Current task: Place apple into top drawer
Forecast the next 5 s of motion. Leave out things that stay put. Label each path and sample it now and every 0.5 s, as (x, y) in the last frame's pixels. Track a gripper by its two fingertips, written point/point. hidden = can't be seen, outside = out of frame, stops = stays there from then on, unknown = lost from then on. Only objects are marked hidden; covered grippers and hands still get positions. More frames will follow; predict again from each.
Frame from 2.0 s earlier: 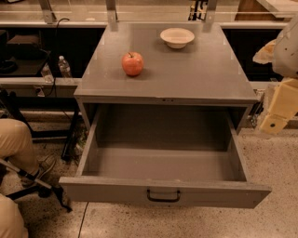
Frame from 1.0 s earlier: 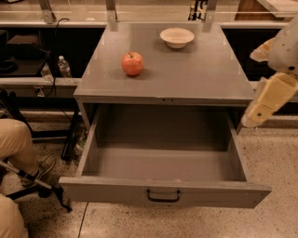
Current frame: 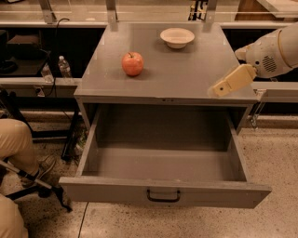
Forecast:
robot gripper with yellow fingers: (210, 93)/(236, 53) (203, 88)/(231, 50) (188, 86)/(216, 50) (165, 82)/(193, 48) (146, 78)/(173, 44) (139, 76)/(166, 44) (131, 75)/(158, 45) (128, 75)/(154, 46) (125, 74)/(151, 47) (124, 72)/(144, 50) (124, 70)/(132, 55)

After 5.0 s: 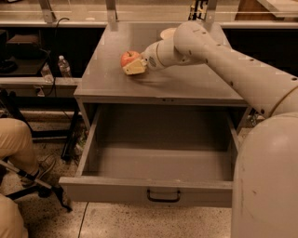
red apple: (131, 62) (137, 62) (147, 64) (158, 68) (169, 72) (168, 83) (175, 103) (168, 116) (167, 118) (162, 131) (157, 137)
robot gripper with yellow fingers: (124, 70)/(132, 55) (130, 70)/(138, 55) (139, 72)/(148, 57) (150, 76)/(159, 61) (161, 80)/(170, 65) (160, 93)/(171, 76) (166, 116)/(177, 95) (161, 129)/(171, 107) (160, 131)/(170, 108) (156, 143)/(166, 122) (149, 147)/(160, 129)

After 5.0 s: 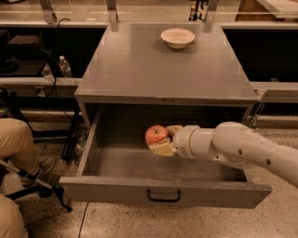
red apple: (157, 137) (152, 136) (146, 138) (143, 138) (140, 138) (137, 138) (136, 139) (146, 149) (152, 157) (146, 155) (144, 153)
robot gripper with yellow fingers: (149, 147)/(160, 129) (144, 146)/(155, 129) (139, 146)/(150, 130) (136, 146)/(147, 130) (133, 146)/(143, 130) (131, 147)/(141, 130) (130, 147)/(141, 130) (134, 153)/(154, 123) (142, 150)/(167, 118) (162, 144)/(187, 114) (178, 141)/(204, 113)

